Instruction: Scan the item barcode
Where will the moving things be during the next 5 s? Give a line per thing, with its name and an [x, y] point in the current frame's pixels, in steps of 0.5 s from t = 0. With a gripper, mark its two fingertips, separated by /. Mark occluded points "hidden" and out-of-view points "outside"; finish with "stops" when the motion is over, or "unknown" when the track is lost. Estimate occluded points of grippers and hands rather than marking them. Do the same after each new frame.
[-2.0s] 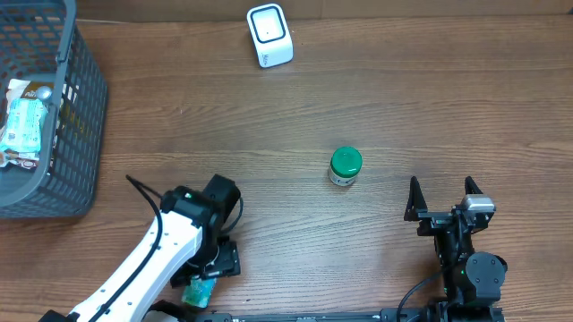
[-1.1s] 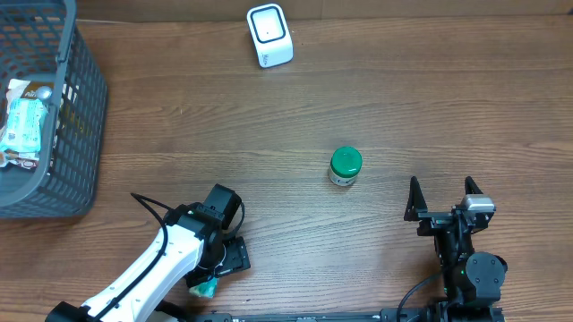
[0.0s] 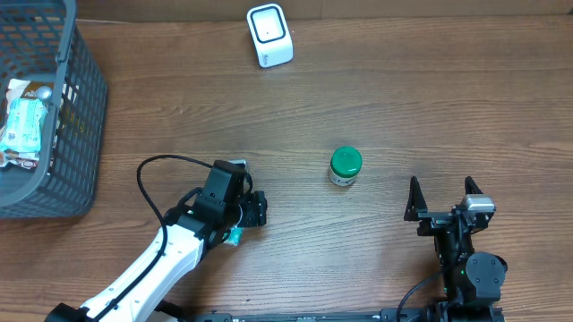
small teal tissue pack: [235, 230] [232, 229] [231, 229] [231, 229] [231, 229] [232, 229] [233, 229] [234, 229] [235, 229] [245, 220] [270, 202]
robot's left gripper: [236, 205]/[263, 204] [233, 198]/[247, 198] [232, 212]/[248, 214] [228, 226]/[242, 230] [229, 224]/[243, 226] [227, 227]/[241, 230] [228, 224]/[243, 227] [229, 224]/[244, 227] [231, 223]/[241, 224] [245, 214]/[246, 214] [280, 163]/[281, 162]

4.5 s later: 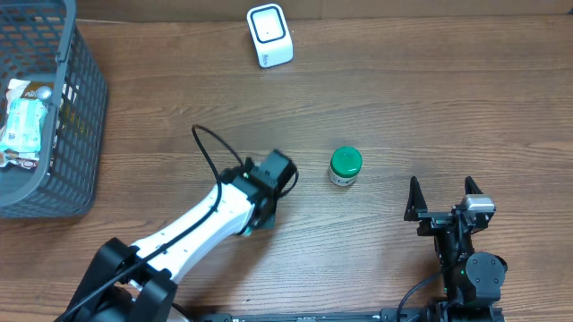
small teal tissue pack: [245, 220] [270, 202] [294, 184] [312, 173] [319, 174] [318, 174] [316, 173] [300, 171] [293, 171] stops
robot's left gripper: [245, 214]/[246, 214] [280, 163]/[281, 162] [306, 160]/[306, 159] [308, 170]/[312, 167] [307, 172]/[316, 165] [313, 166]/[313, 166] [315, 184]/[315, 184] [298, 183]/[298, 183] [269, 163]/[270, 163] [280, 161]/[280, 161] [289, 165]/[289, 165]

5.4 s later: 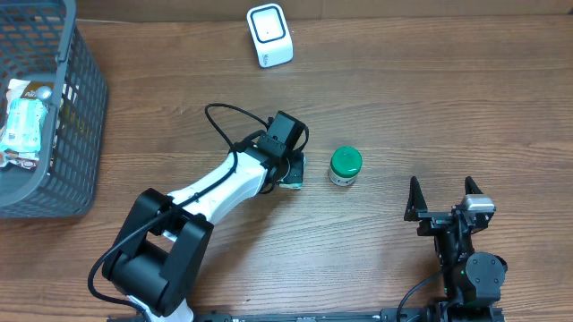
small teal tissue pack: [292, 172] [285, 172] [279, 172] hidden hidden hidden hidden hidden hidden hidden [299, 145]
robot's left gripper: [287, 168]/[287, 168] [278, 167]/[278, 167] [273, 147]/[275, 147] [286, 155]/[299, 160] [283, 162]/[293, 166] [282, 165]/[292, 169] [279, 165]/[289, 168] [280, 165]/[290, 169] [284, 169]/[284, 170] [289, 155]/[290, 155] [288, 131]/[288, 130]

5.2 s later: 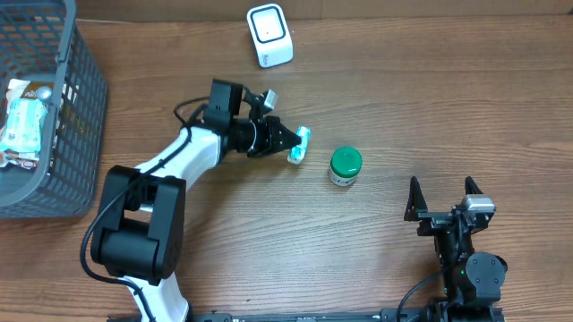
small teal tissue pack: [299, 145] [308, 155] [317, 166] [318, 167] [322, 167] [322, 168] [321, 170] stops
robot's left gripper: [298, 140]/[298, 140] [308, 157]/[308, 157] [317, 163]/[317, 163] [317, 165]/[317, 164] [320, 163]/[321, 162] [320, 167]/[324, 164] [316, 159]/[327, 153] [300, 142]/[317, 133] [242, 94]/[275, 81] outside outside/[37, 52]

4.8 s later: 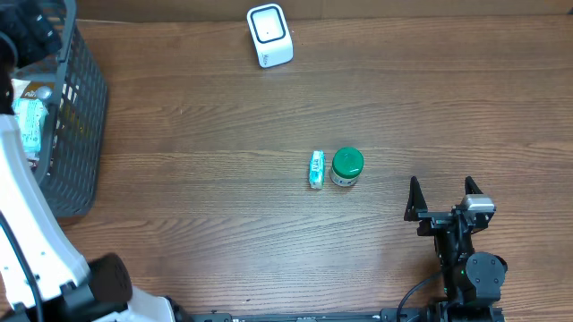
yellow bottle with silver cap: [56, 109] [56, 109] [56, 109] [56, 109] [43, 94] [11, 57] [21, 32] [182, 77] hidden hidden hidden
robot's left gripper: outside/[38, 21] outside/[43, 81] [25, 123]/[66, 100] [43, 120]/[72, 105] [50, 116]/[65, 108] outside outside/[22, 35] [160, 76]/[182, 73] [268, 121]/[287, 119] [299, 127]/[317, 127] [307, 113]/[325, 113]

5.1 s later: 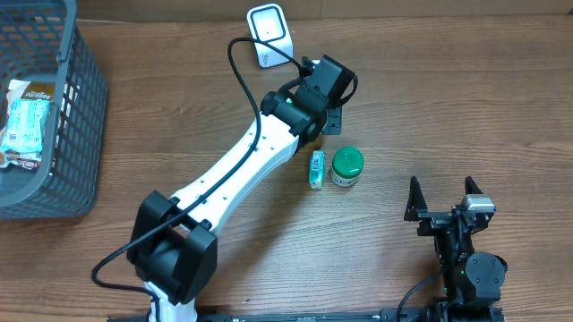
yellow bottle with silver cap: hidden [319, 132] [319, 131] [319, 131] [320, 131] [327, 130] [332, 129] stops
robot's left gripper: [309, 113]/[327, 113] [307, 120]/[330, 121] [302, 114]/[340, 119] [304, 106]/[341, 113] [304, 112]/[339, 120] [315, 118]/[334, 122] [314, 117]/[348, 124] [314, 85]/[358, 97] outside outside outside

